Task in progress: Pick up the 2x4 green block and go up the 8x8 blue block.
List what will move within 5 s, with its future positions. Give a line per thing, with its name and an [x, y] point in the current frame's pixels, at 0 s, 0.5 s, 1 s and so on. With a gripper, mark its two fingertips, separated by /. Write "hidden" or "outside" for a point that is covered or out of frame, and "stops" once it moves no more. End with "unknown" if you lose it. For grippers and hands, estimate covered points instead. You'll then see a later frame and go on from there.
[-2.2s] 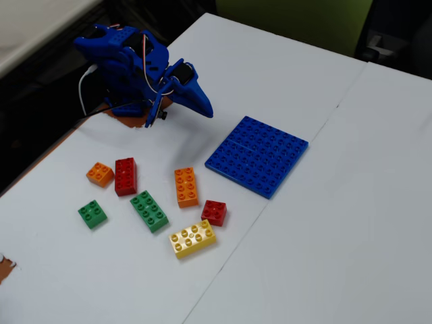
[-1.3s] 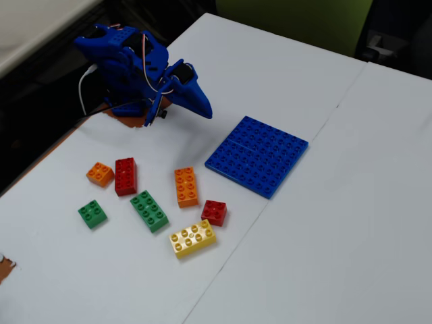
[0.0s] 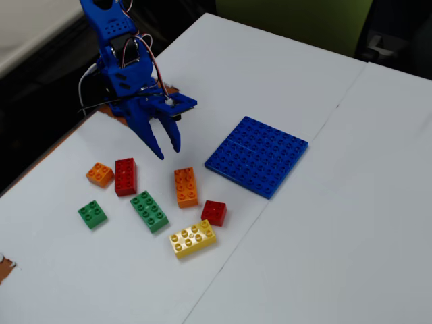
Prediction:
2x4 green block: [149, 211] [149, 211] [149, 211] [148, 212] [147, 195] [194, 144] [223, 111] [229, 105] [238, 109] [247, 114] [247, 114]
gripper: [166, 160]/[179, 154] [132, 198]/[151, 189] [132, 221]/[157, 210] [137, 225]/[159, 216] [142, 217]/[158, 210] [188, 150]/[203, 141] [226, 126]/[238, 116] [223, 108]/[234, 97] [242, 126]/[253, 115] [248, 128]/[259, 117] [248, 128]/[259, 117]

